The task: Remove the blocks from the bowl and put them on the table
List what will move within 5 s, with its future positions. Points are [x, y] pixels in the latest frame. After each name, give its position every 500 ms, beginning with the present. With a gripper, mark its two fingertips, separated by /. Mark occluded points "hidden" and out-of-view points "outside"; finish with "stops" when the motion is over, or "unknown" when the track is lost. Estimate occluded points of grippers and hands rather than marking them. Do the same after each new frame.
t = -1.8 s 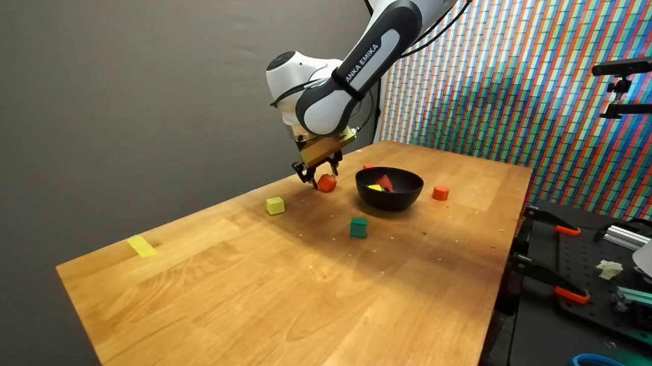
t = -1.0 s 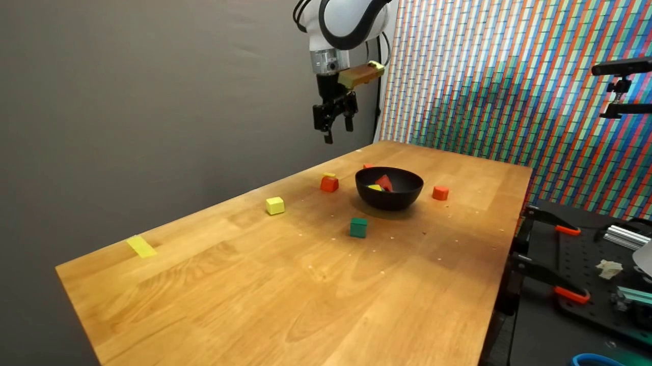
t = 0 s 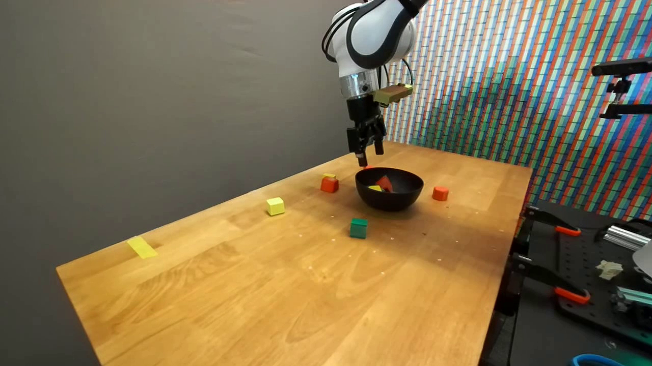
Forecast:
large green block: hidden hidden hidden hidden hidden hidden hidden [392, 176] [399, 175] [413, 193] [436, 250]
gripper: [380, 154]/[365, 166] [383, 161]/[368, 173] [383, 169]/[364, 180] [393, 178]/[372, 189] [387, 190]/[360, 198] [384, 194]/[362, 199] [385, 197]/[369, 201] [396, 187]/[380, 189] [404, 167]/[387, 169] [410, 196]/[393, 200] [440, 256]/[425, 265]

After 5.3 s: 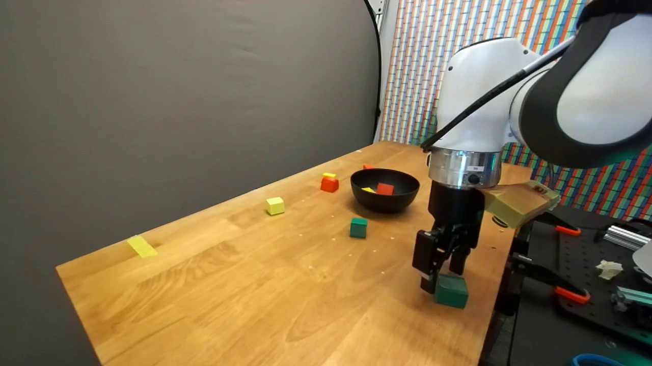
red cube: [385, 191] [385, 191] [385, 191] [385, 191] [385, 191] [385, 191] [385, 191] [384, 191] [381, 190] [371, 188] [374, 189]
gripper: [453, 273]/[429, 290] [441, 258]/[410, 271] [442, 248]/[415, 266] [413, 213]/[389, 226] [410, 171]/[382, 175] [406, 168]/[379, 171] [392, 163]/[365, 159] [394, 195]/[368, 194] [391, 198]/[368, 197] [378, 193]/[371, 193] [380, 184]/[376, 184]

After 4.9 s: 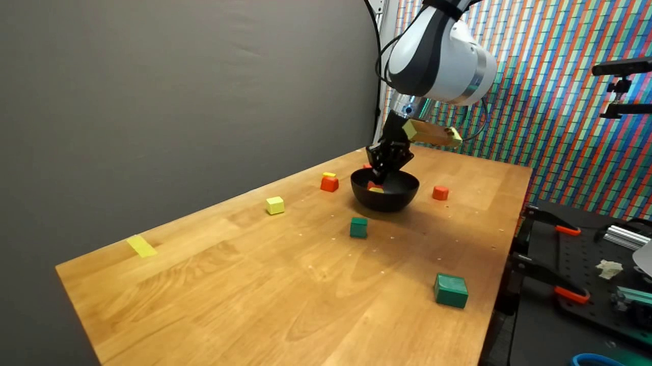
yellow prism block: [377, 194] [377, 194] [377, 194] [377, 194] [375, 193] [376, 190] [388, 189] [406, 190] [431, 221] [440, 233] [440, 233]
small flat red block: hidden hidden hidden hidden hidden [387, 193] [402, 194] [424, 195] [449, 224] [457, 239] [457, 240]
gripper: [378, 184]/[375, 184] [394, 179]/[375, 179] [399, 180]/[370, 178] [395, 188]/[366, 185] [391, 200]/[365, 200] [386, 197]/[362, 196] [406, 186]/[380, 185] [427, 188]/[400, 186] [452, 224]/[422, 225] [459, 230]/[421, 229] [433, 198]/[399, 194]

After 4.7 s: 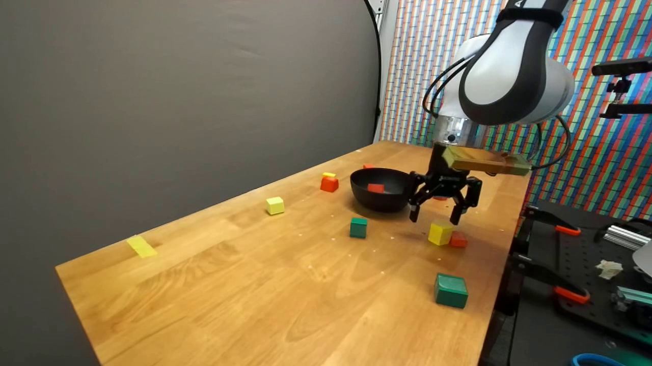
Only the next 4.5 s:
red cube: [376, 190] [376, 190] [376, 190] [376, 190] [376, 190] [376, 190] [375, 186] [396, 162] [424, 155] [424, 168]
gripper: [452, 224]/[414, 222] [427, 184]/[395, 181] [423, 164]/[396, 163] [402, 161]/[372, 157] [398, 176]/[368, 174] [387, 190]/[360, 189] [376, 191]/[362, 191] [395, 163]/[381, 161] [434, 150]/[421, 147] [435, 168]/[417, 163]

